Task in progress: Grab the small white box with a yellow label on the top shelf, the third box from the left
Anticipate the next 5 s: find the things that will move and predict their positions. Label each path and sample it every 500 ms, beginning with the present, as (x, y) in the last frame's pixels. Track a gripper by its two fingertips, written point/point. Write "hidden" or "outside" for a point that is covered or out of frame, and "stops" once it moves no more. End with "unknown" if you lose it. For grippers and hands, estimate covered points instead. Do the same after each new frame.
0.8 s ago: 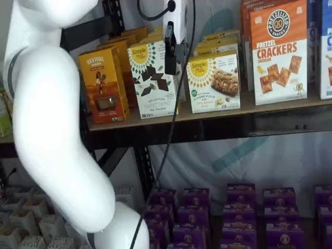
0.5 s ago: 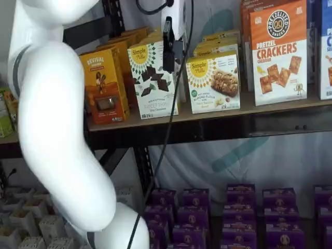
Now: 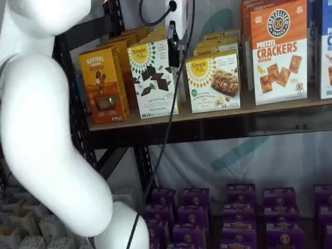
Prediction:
white and yellow almond flour bars box: (213, 82) (213, 82) (213, 82) (213, 82) (213, 82) (213, 82) (213, 82) (212, 82) (212, 82) (210, 83) (206, 83)
gripper: (174, 65)/(181, 46) (186, 69)/(191, 49) (194, 76)/(198, 57) (197, 78)/(201, 62) (199, 80)/(204, 66) (199, 81)/(204, 68) (200, 80)/(203, 70) (200, 80)/(203, 71) (200, 80)/(202, 73) (199, 80)/(201, 75) (195, 78)/(197, 74)

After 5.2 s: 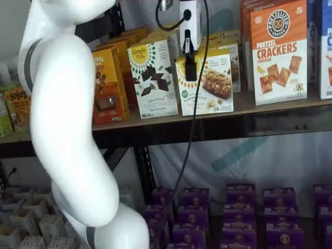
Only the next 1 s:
white and yellow almond flour bars box: (204, 82) (197, 89) (190, 95)
gripper: (192, 78)/(194, 74) (184, 84)/(186, 80) (176, 90)/(178, 86)

